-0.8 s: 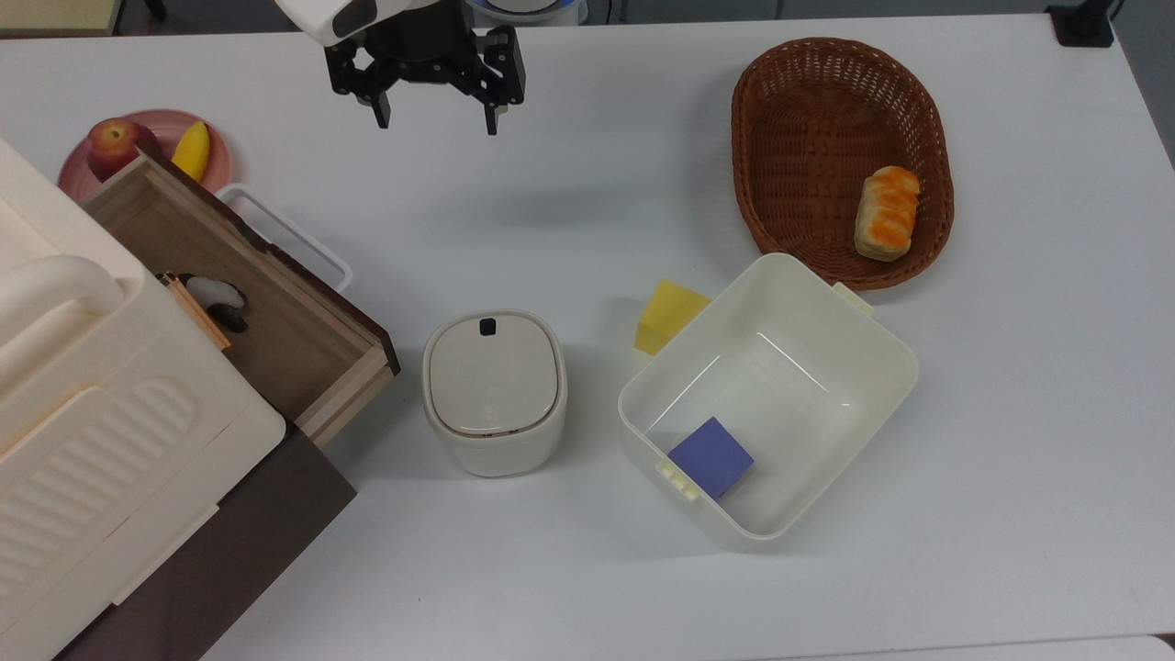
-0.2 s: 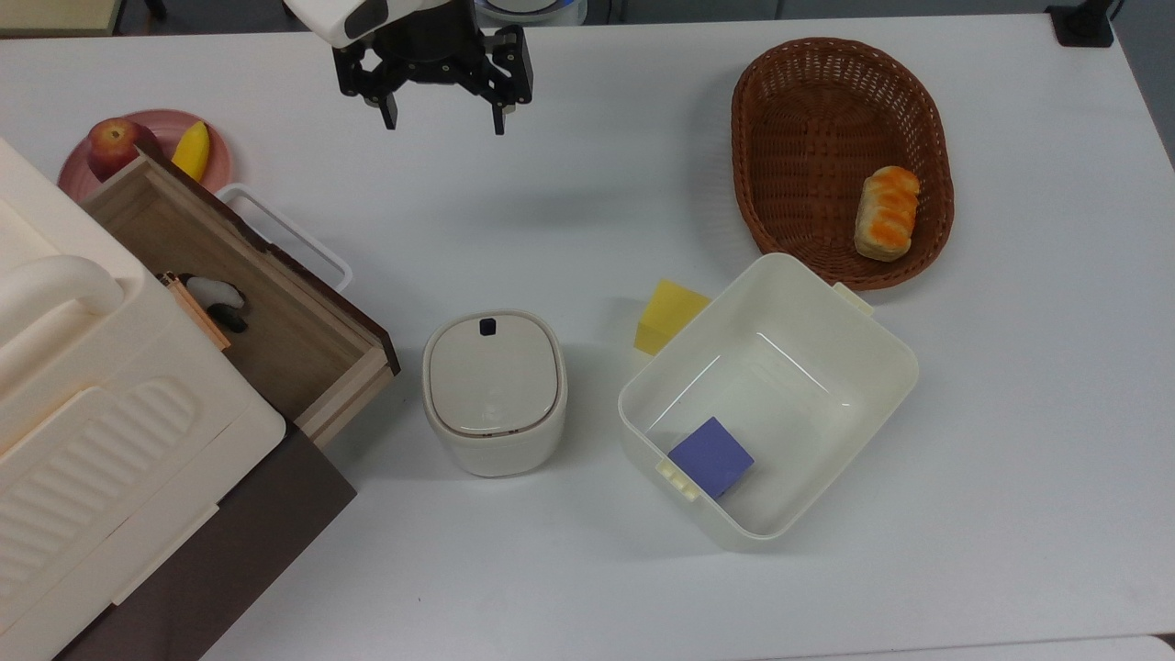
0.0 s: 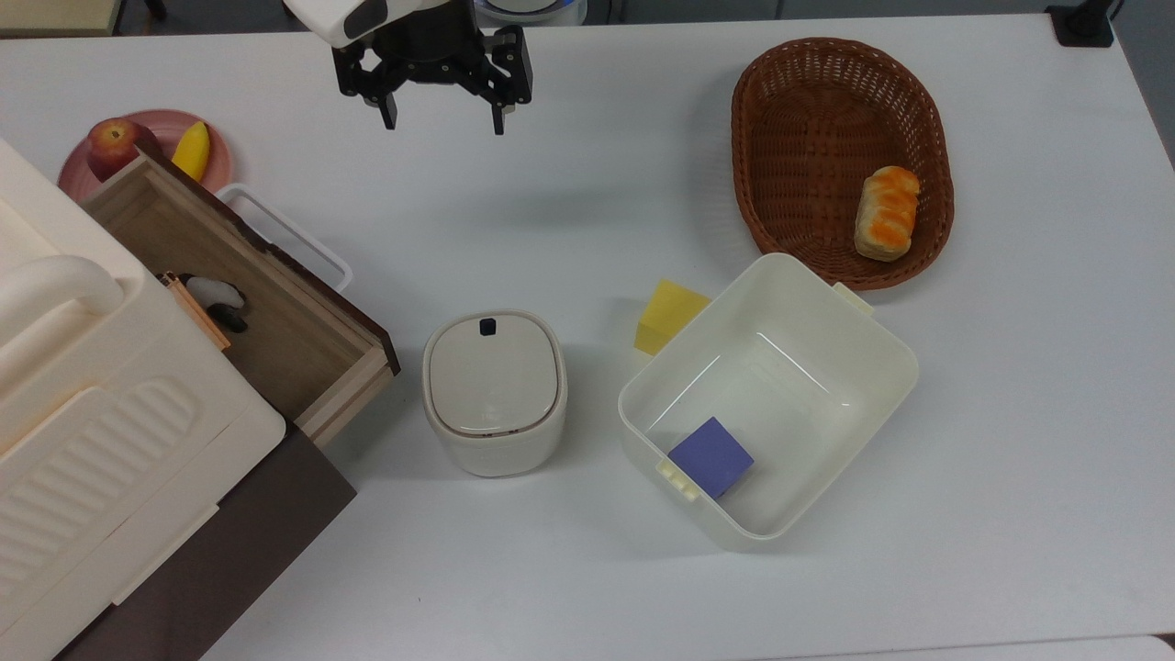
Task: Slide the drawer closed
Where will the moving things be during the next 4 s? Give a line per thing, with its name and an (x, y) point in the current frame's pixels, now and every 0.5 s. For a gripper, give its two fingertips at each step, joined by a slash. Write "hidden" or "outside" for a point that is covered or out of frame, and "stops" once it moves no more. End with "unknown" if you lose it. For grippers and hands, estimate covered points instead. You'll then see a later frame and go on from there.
wooden drawer with white handle: (224, 316) (224, 316) (224, 316) (224, 316) (224, 316) (177, 361) (139, 397) stops
gripper: (397, 122)/(496, 127) (407, 128)/(482, 132) (427, 133)/(428, 133) (363, 169)/(364, 169) (337, 231)/(338, 231) (287, 271)/(288, 272) (223, 304)/(224, 305) (312, 209)/(314, 210) (355, 141)/(421, 146)

